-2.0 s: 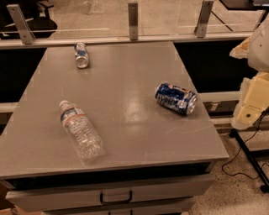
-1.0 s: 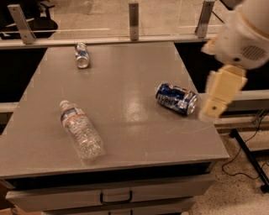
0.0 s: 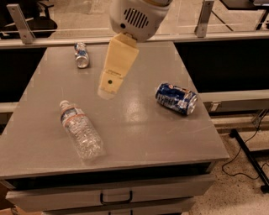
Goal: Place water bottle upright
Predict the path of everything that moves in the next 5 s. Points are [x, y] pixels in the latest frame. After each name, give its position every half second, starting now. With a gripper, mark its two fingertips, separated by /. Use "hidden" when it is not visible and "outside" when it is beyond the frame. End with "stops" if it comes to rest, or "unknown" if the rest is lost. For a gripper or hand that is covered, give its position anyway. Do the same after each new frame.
clear plastic water bottle: [81, 131] [81, 131] [81, 131] [81, 131] [80, 131] [79, 131] [87, 123] [95, 95] [101, 58] [100, 53] [103, 42]
robot gripper with yellow fingers: [106, 96]/[114, 42] [81, 93]/[100, 44] [41, 97]/[78, 57] [33, 113]/[85, 75] [40, 121]/[86, 92] [54, 125]/[83, 107] [70, 123]/[88, 106] [76, 92]/[92, 78] [79, 51]/[94, 39] [76, 48]/[92, 35] [80, 39]/[95, 25]

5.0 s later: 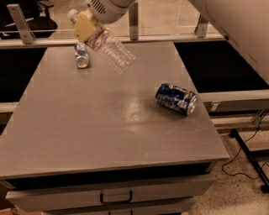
clear plastic water bottle: [103, 42] [125, 29] [140, 26] [147, 31] [151, 37] [152, 43] [152, 46] [152, 49] [153, 51] [154, 52] [160, 53]
robot gripper with yellow fingers: [80, 39]/[95, 25] [103, 24]/[116, 10] [122, 20]/[134, 8] [133, 25]/[143, 12] [138, 31]/[148, 17] [142, 37]/[151, 24] [142, 40]/[151, 28] [144, 42]/[153, 31] [145, 45]/[153, 33] [146, 49]/[154, 36] [152, 59]/[159, 31]

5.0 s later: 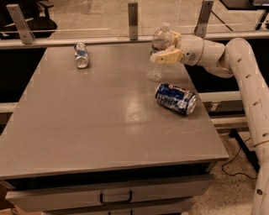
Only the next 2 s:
robot gripper with yellow fingers: [152, 59]/[159, 31] [159, 60]/[162, 23] [169, 53]/[180, 13] [187, 44]/[201, 0] [200, 39]/[221, 0]

